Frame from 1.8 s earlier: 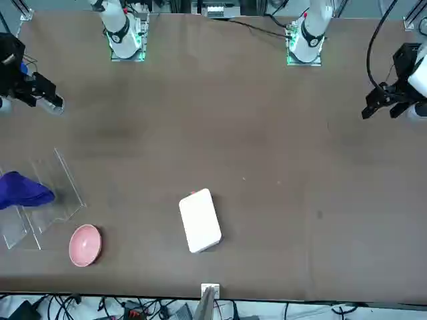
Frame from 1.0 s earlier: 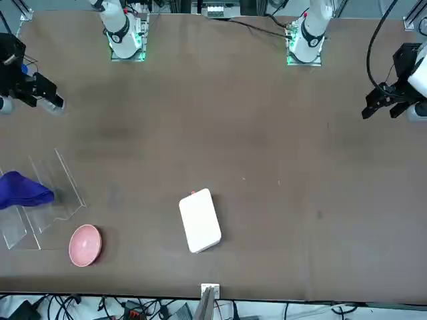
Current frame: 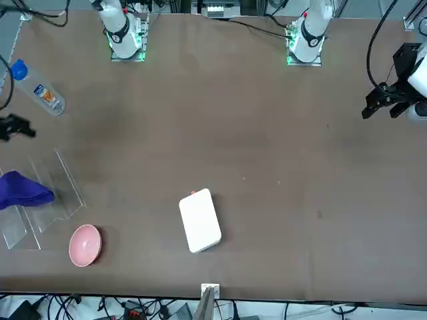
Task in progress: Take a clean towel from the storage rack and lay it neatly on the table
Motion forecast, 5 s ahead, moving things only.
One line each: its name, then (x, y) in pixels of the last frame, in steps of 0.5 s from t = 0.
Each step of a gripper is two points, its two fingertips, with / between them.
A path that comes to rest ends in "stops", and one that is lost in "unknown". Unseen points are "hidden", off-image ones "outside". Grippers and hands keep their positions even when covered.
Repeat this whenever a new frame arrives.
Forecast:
purple towel: (20, 190) (20, 190) (20, 190) (20, 190) (20, 190) (20, 190) (20, 190) (21, 191) (22, 188) (33, 168) (88, 157)
left gripper: (34, 135)/(7, 139) (5, 169)/(0, 172) outside outside outside outside outside outside outside (25, 159)/(23, 161) (77, 154)/(75, 157)

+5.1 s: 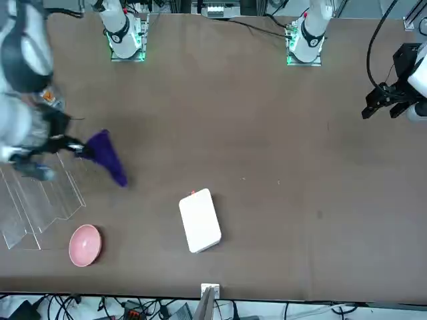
purple towel: (105, 155) (121, 152) (135, 148) (142, 146) (145, 148) (141, 156) (137, 160) (134, 163) stops
left gripper: (94, 153)/(92, 155) (112, 147)/(111, 150) (126, 140)/(124, 143) (130, 139)/(129, 142) (130, 143)/(129, 146) (126, 161)/(125, 163) (119, 171)/(118, 173) (118, 180)/(111, 182) (112, 182)/(103, 183) (109, 181)/(102, 183) (113, 184)/(105, 186)

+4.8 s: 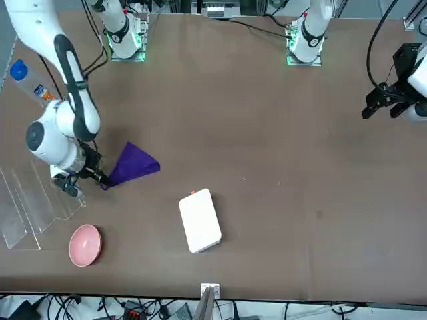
purple towel: (133, 165) (133, 165) (133, 165) (133, 165) (133, 165) (133, 164) (133, 164) (134, 163) (138, 157) stops
left gripper: (112, 184)/(105, 185) (113, 185)/(106, 186) (114, 186)/(107, 187) (114, 186)/(108, 187) (113, 185)/(110, 187) (121, 170)/(119, 172) (130, 155)/(128, 157) (139, 139)/(138, 141) (151, 119)/(150, 121) (153, 127)/(151, 130) (155, 135)/(152, 139)

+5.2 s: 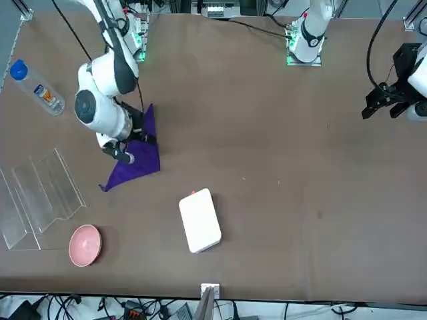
left gripper: (155, 139)/(152, 143) (159, 159)/(154, 163) (165, 169)/(161, 172) (168, 173)/(164, 177) (168, 174)/(165, 177) (168, 174)/(165, 177) (168, 174)/(165, 177) (167, 174)/(165, 177) (166, 173)/(163, 176) stops

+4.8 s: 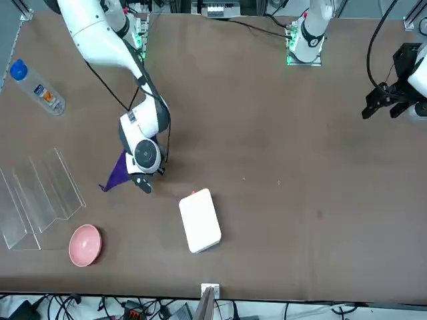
purple towel: (138, 155) (138, 155) (138, 155) (137, 153) (134, 150) (132, 147) (129, 143) stops
left gripper: (164, 171)/(161, 174) (164, 172)/(162, 174) (164, 172)/(162, 174) (156, 165)/(154, 167) (139, 151)/(137, 153) (122, 136)/(121, 138) (113, 125)/(111, 127) (113, 124)/(111, 127) (107, 123)/(107, 131) (104, 128)/(104, 136) (97, 135)/(95, 141)

